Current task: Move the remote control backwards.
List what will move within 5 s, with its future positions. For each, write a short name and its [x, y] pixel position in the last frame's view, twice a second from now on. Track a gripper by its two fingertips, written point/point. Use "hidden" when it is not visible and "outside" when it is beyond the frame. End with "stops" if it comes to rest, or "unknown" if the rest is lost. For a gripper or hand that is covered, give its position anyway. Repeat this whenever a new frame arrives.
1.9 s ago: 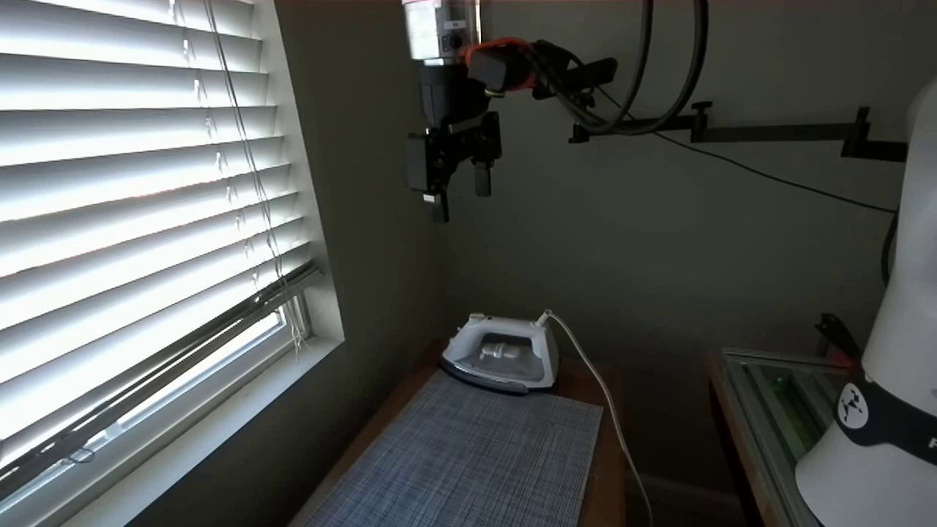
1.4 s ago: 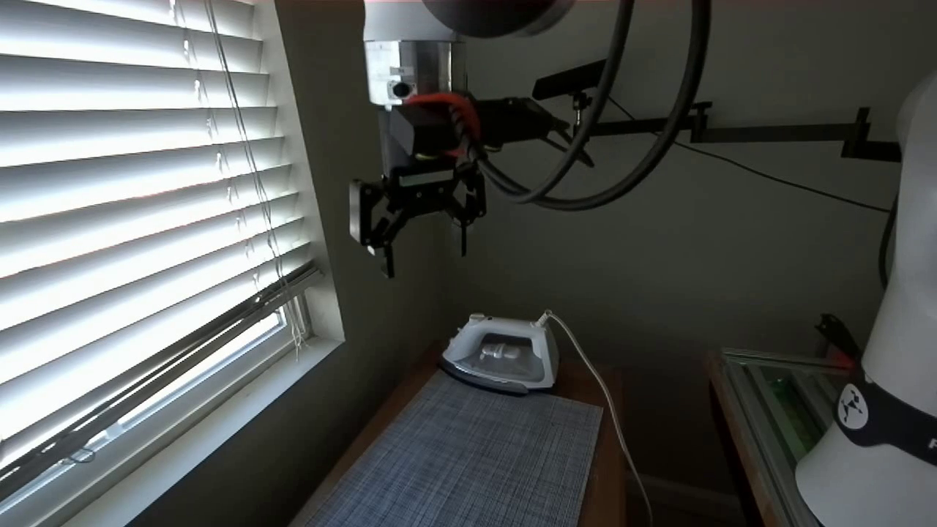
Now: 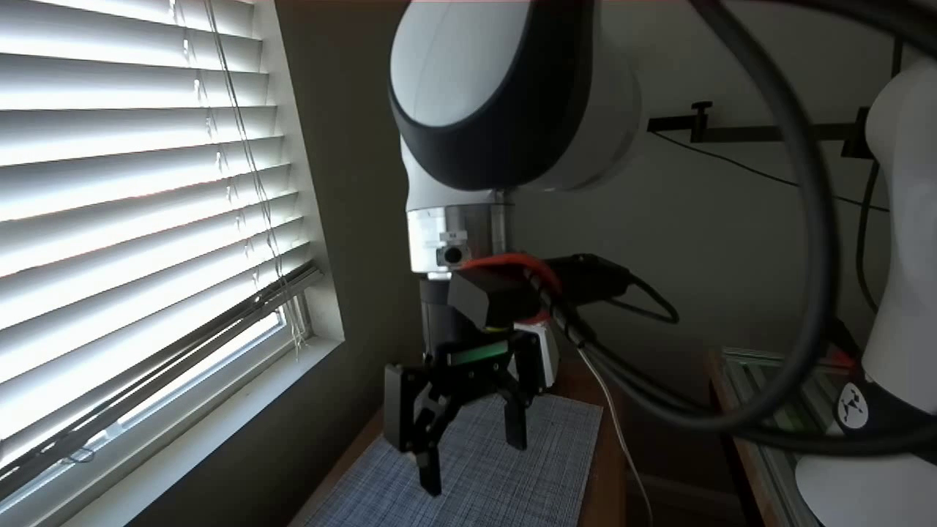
gripper: [513, 443]/[436, 482] [545, 509]/outside outside outside outside outside outside outside outside outside outside

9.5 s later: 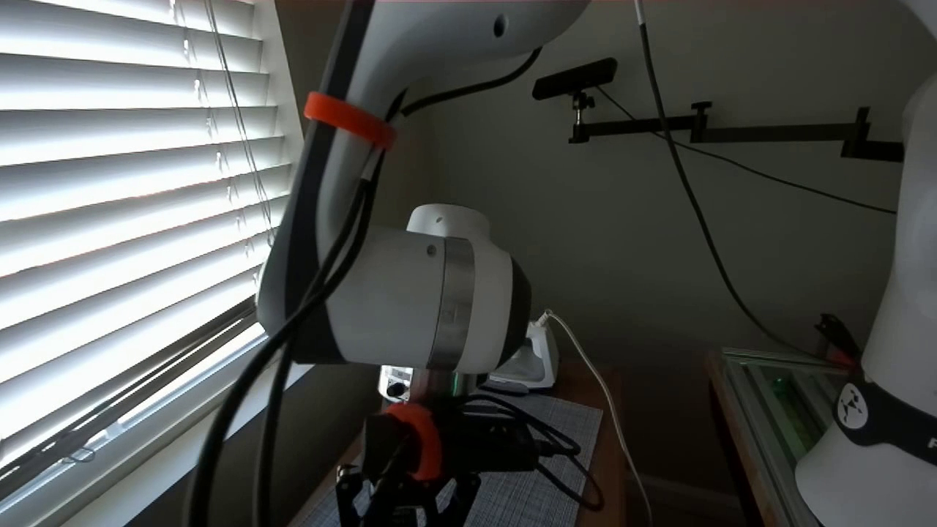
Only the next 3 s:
gripper: outside outside outside outside outside outside outside/[290, 507]

